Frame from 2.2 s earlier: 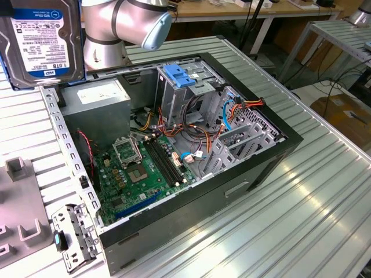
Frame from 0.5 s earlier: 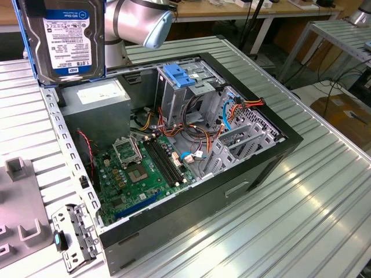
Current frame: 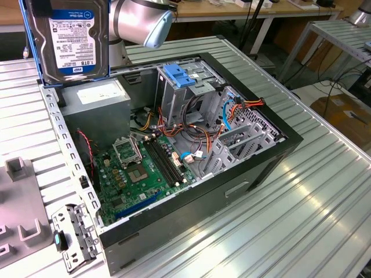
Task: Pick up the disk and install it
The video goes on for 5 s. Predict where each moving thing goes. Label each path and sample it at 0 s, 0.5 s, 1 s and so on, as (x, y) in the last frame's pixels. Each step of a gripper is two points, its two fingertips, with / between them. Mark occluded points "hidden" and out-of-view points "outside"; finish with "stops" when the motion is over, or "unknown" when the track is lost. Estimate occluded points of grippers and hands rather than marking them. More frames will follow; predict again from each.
hard disk in blue caddy: (70, 33) (70, 33) (70, 33) (72, 33) (74, 33) (77, 33) (79, 32) (81, 33) (83, 34) (92, 34) (99, 36)
gripper: (42, 9)/(46, 18) (42, 9)/(47, 18) (42, 9)/(47, 18) (44, 9)/(49, 18) (52, 8)/(57, 17) (52, 8)/(57, 17) (52, 8)/(57, 17) (53, 9)/(57, 17) (56, 10)/(61, 19) (64, 10)/(69, 19) (73, 13)/(79, 21)

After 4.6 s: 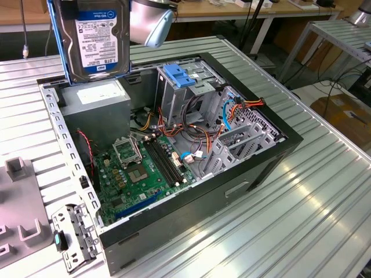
hard disk in blue caddy: (93, 34) (100, 37) (105, 40) (109, 41) (113, 43) (117, 44) (117, 45) (118, 47) (120, 49) (122, 53) (125, 57)
gripper: (66, 10)/(71, 19) (75, 13)/(80, 22) (82, 18)/(88, 27) (90, 21)/(96, 30) (94, 22)/(100, 30) (94, 22)/(100, 31) (95, 23)/(101, 32) (96, 24)/(102, 33) (97, 26)/(104, 35) (100, 30)/(107, 39) (103, 35)/(110, 44)

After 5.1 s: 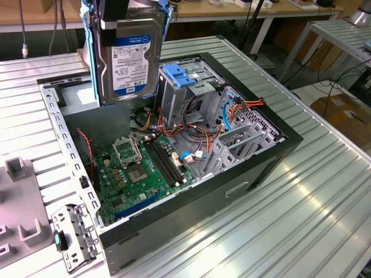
hard disk in blue caddy: (126, 58) (130, 61) (134, 63) (136, 63) (138, 63) (140, 63) (140, 61) (141, 58) (141, 57) (142, 57) (145, 56)
gripper: (104, 35)/(111, 45) (107, 40)/(115, 50) (114, 41)/(122, 51) (119, 41)/(127, 51) (119, 41)/(127, 51) (119, 41)/(127, 51) (119, 39)/(127, 49) (119, 36)/(127, 46) (119, 36)/(127, 45) (119, 35)/(127, 45) (123, 35)/(131, 45)

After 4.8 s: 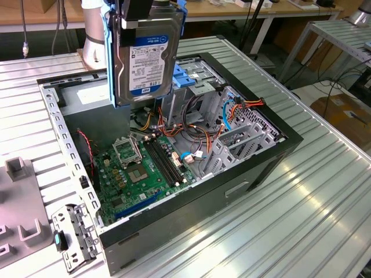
hard disk in blue caddy: (143, 57) (149, 56) (156, 55) (163, 54) (164, 55) (166, 56) (174, 60) (184, 64) (194, 68) (203, 73) (215, 71)
gripper: (121, 35)/(129, 45) (127, 35)/(135, 44) (136, 34)/(144, 43) (144, 33)/(152, 42) (145, 33)/(154, 42) (147, 35)/(156, 44) (152, 40)/(161, 50) (160, 48)/(169, 58) (170, 55)/(180, 66) (182, 55)/(193, 65) (200, 53)/(211, 63)

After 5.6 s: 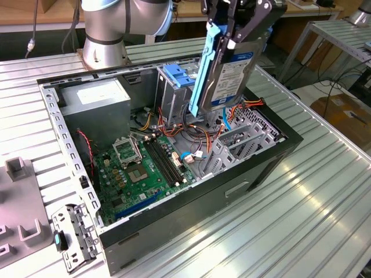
hard disk in blue caddy: (227, 69) (236, 75) (244, 80) (248, 84) (253, 87) (251, 98) (250, 103) stops
gripper: (214, 51)/(224, 61) (225, 52)/(236, 62) (235, 63)/(247, 73) (244, 67)/(255, 77) (247, 71)/(258, 80) (246, 85)/(257, 95) (247, 89)/(257, 98) stops

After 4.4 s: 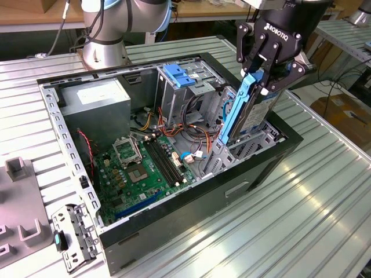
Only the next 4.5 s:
hard disk in blue caddy: (250, 105) (249, 106) (249, 106) (249, 107) (247, 111) (240, 129) (233, 147) stops
gripper: (246, 91)/(257, 100) (246, 90)/(256, 100) (245, 91)/(256, 101) (245, 92)/(255, 102) (245, 92)/(255, 102) (245, 92)/(255, 102) (242, 91)/(257, 105) (241, 96)/(256, 110) (240, 102)/(253, 114) (243, 111)/(246, 114)

